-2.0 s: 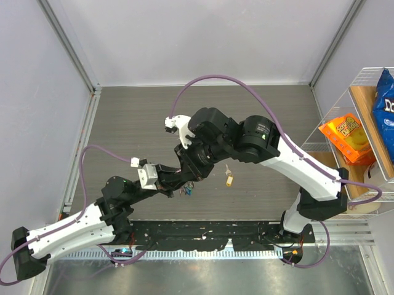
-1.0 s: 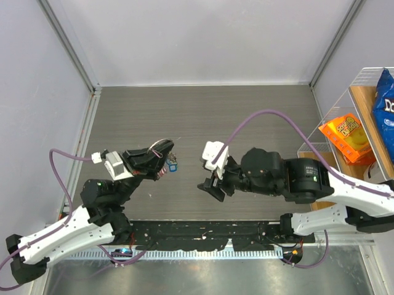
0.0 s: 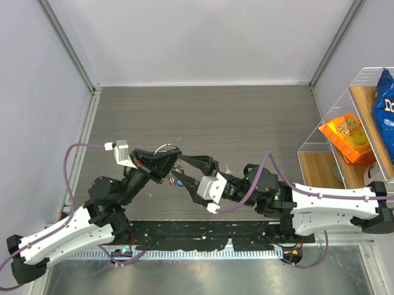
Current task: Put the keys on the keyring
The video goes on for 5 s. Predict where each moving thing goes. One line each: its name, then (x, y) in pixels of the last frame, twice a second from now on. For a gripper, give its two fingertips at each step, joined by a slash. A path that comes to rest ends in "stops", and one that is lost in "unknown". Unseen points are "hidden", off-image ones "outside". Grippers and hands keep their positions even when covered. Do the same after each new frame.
large keyring with coloured keys: (170, 162) (171, 168) (172, 186) (186, 200) (194, 198) (193, 198) (189, 199) (186, 201) (186, 202) (186, 203) (196, 211)
robot's left gripper: (179, 150)/(179, 150) (181, 154)/(181, 154) (187, 178)/(187, 178) (198, 208)/(198, 208) (207, 197)/(207, 197) (205, 199)/(205, 200) (200, 202)/(200, 202) (200, 202)/(199, 202) (198, 203)/(198, 203) (197, 201)/(197, 202) (185, 194)/(187, 198)
robot's right gripper: (173, 171)/(178, 156) (170, 170)/(176, 155) (195, 164)/(204, 146) (222, 178)/(230, 162) (226, 192)/(232, 177) (223, 204)/(225, 187) (208, 207)/(209, 190) (202, 205)/(202, 195) (202, 202)/(202, 195) (208, 198)/(208, 197) (209, 203)/(209, 203)

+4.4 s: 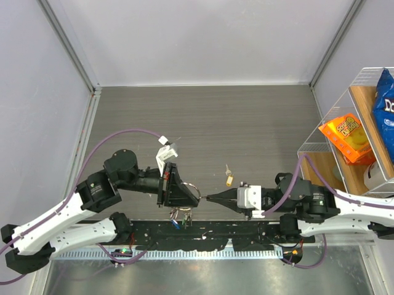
large keyring with coloured keys: (185, 202) (194, 210) (197, 208) (185, 195) (189, 188) (187, 191) (187, 189) (186, 187) (185, 183) (181, 181) (180, 180)
robot's left gripper: (197, 202)/(197, 202) (186, 194)/(187, 198) (183, 189)/(185, 199) (185, 180)/(187, 198) (185, 173)/(190, 194) (192, 169)/(196, 186) (194, 176)/(195, 179) (195, 176)/(195, 179) (191, 172)/(192, 174) (187, 168)/(188, 170) (184, 164)/(185, 166)
robot's right gripper: (207, 198)/(207, 197) (210, 202)/(210, 202) (203, 197)/(203, 197) (190, 185)/(190, 184) (189, 179)/(189, 179) (186, 180)/(186, 180) (187, 176)/(187, 175) (188, 175)/(189, 174) (201, 167)/(210, 153) (185, 164)/(195, 152) (181, 166)/(187, 159)

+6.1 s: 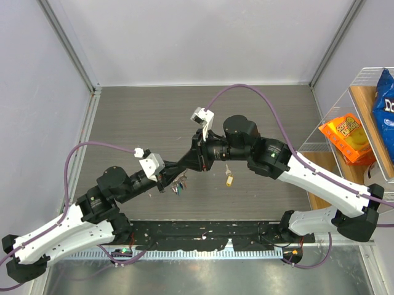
large keyring with coloured keys: (179, 178) (180, 177) (181, 176) (183, 174) (186, 173) (186, 172) (184, 171) stops
robot's left gripper: (184, 164)/(185, 166) (184, 163)/(186, 166) (184, 158)/(190, 167) (180, 155)/(186, 165) (180, 154)/(187, 164) (183, 154)/(188, 162) (187, 158)/(187, 159) (187, 158)/(187, 158) (182, 153)/(187, 160) stops
robot's right gripper: (179, 164)/(180, 162) (180, 162)/(180, 162) (182, 159)/(183, 159) (184, 156)/(185, 155) (186, 158)/(186, 158) (186, 157)/(186, 157) (185, 156)/(185, 156) (185, 156)/(186, 155) (184, 156)/(185, 155) stops

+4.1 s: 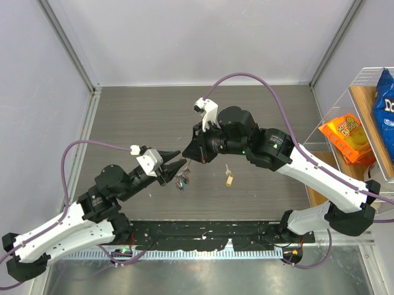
robot's left gripper: (181, 152)/(187, 159) (181, 152)/(186, 159) (183, 154)/(187, 158) (183, 153)/(187, 158) (181, 153)/(185, 158) (181, 153)/(185, 158) (182, 153)/(185, 157) (182, 154)/(182, 154) (180, 152)/(184, 157) (182, 154)/(182, 155) (181, 154)/(181, 154)

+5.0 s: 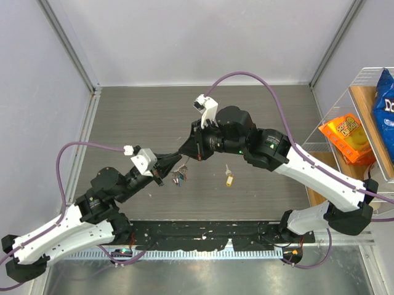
large keyring with coloured keys: (179, 168) (175, 163) (171, 162) (169, 162) (170, 162) (171, 162) (172, 163) (174, 164) (178, 168) (183, 173) (185, 176)
key with yellow tag: (229, 176) (229, 176) (229, 176) (229, 176) (229, 176) (229, 176) (231, 175) (228, 174) (217, 173) (206, 180) (193, 181)
robot's left gripper: (180, 154)/(181, 154) (176, 149)/(176, 149) (171, 147)/(171, 147) (169, 147)/(169, 147) (170, 148)/(170, 148) (171, 149)/(172, 149) (172, 149)/(172, 149) (173, 149)/(173, 149) (180, 155)/(180, 155) (184, 161)/(184, 161) (185, 164)/(185, 164)
robot's right gripper: (180, 151)/(181, 150) (183, 150)/(191, 145) (209, 157)/(221, 152) (228, 174)/(240, 171) (229, 174)/(238, 174) (231, 175)/(236, 175) (232, 174)/(232, 174) (233, 168)/(234, 168) (218, 172)/(219, 171) (206, 178)/(206, 177) (194, 175)/(194, 175)

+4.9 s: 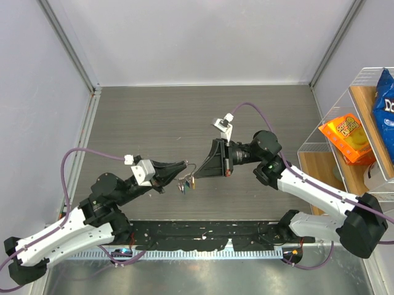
key with yellow tag: (193, 181) (188, 177) stops
robot's right gripper: (194, 175)/(194, 175) (190, 172)/(190, 171) stops

